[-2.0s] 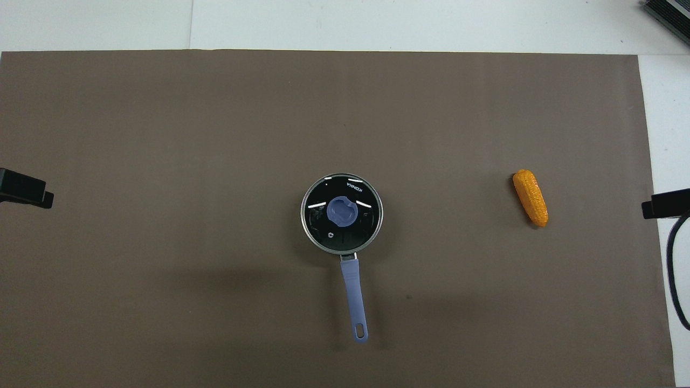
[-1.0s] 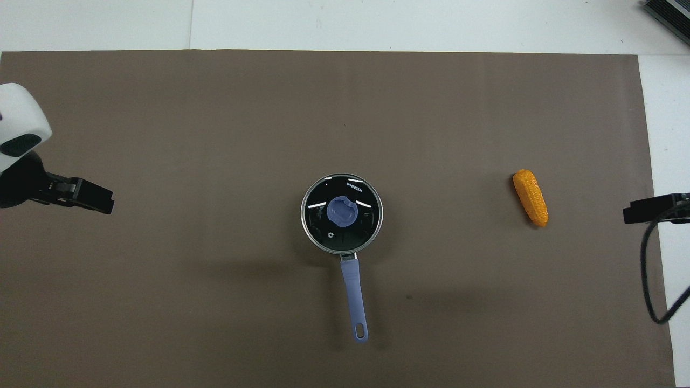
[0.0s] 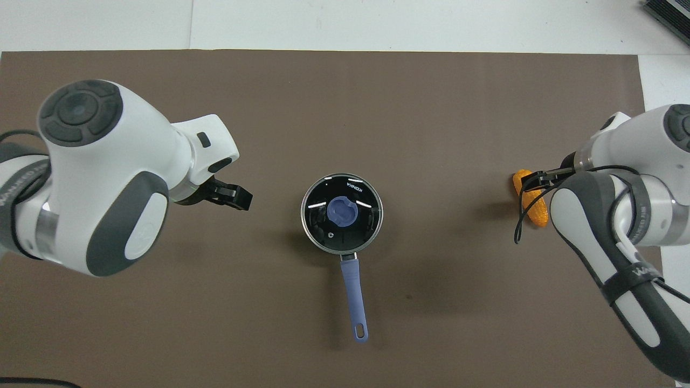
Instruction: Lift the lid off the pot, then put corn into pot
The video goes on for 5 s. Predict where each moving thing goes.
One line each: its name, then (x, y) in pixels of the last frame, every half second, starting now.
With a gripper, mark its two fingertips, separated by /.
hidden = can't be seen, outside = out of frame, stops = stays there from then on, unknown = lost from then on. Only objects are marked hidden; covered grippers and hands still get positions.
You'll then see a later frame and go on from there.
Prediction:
glass lid with blue knob: (342, 213) (342, 213) (342, 213) (342, 213) (342, 213) (340, 211) (321, 198) (249, 166) (177, 167) (141, 192) (137, 224)
yellow corn cob: (530, 198) (530, 198) (530, 198) (530, 198) (530, 195) (528, 190) (524, 189) (512, 197) (409, 206) (351, 214) (341, 215)
robot's left gripper: (237, 201)/(191, 190) (302, 209)/(258, 204) (350, 223)/(307, 221) (359, 216)/(317, 214) (359, 208)/(321, 206) (355, 207)/(326, 206) (338, 191)/(307, 190) (256, 157)/(224, 152) (184, 160)/(154, 152) (145, 186)/(117, 179) (142, 225)/(115, 219)
robot's right gripper: (567, 182)/(526, 186) (545, 174)/(509, 184) (541, 184)/(507, 194) (543, 183)/(511, 195) (533, 185)/(520, 190) (526, 174)/(512, 179) (528, 173)/(511, 177) (519, 178)/(501, 182) (407, 194)/(389, 196) (355, 198)/(338, 199) (347, 207)/(332, 209)

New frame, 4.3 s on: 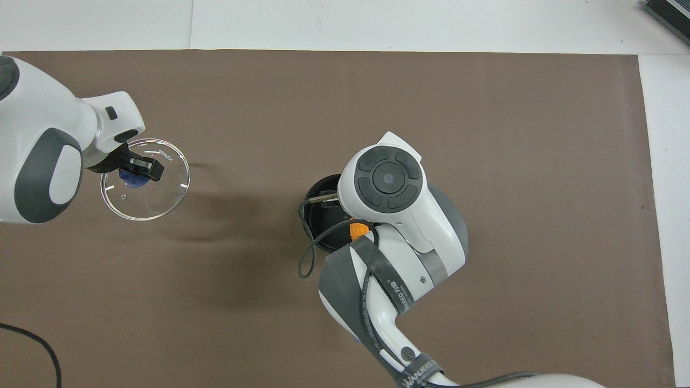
glass lid with blue knob: (144, 179) (135, 219) (142, 235) stops
yellow corn cob: (357, 213) (341, 216) stops
robot's left gripper: (153, 175)/(123, 167) (140, 215)/(112, 208) (146, 228)/(108, 220) (123, 192)/(78, 187) (80, 169)/(25, 173) (52, 170)/outside (47, 169)/outside (53, 175)/outside (53, 188)/outside stops
robot's right gripper: (363, 195)/(347, 197) (346, 204)/(330, 206) (348, 207)/(333, 209) (356, 202)/(326, 204) (367, 189)/(326, 191) (446, 168)/(398, 166) (561, 178)/(504, 175) (686, 214)/(621, 214) outside/(633, 214) (689, 214)/(627, 214) (687, 212)/(623, 213)

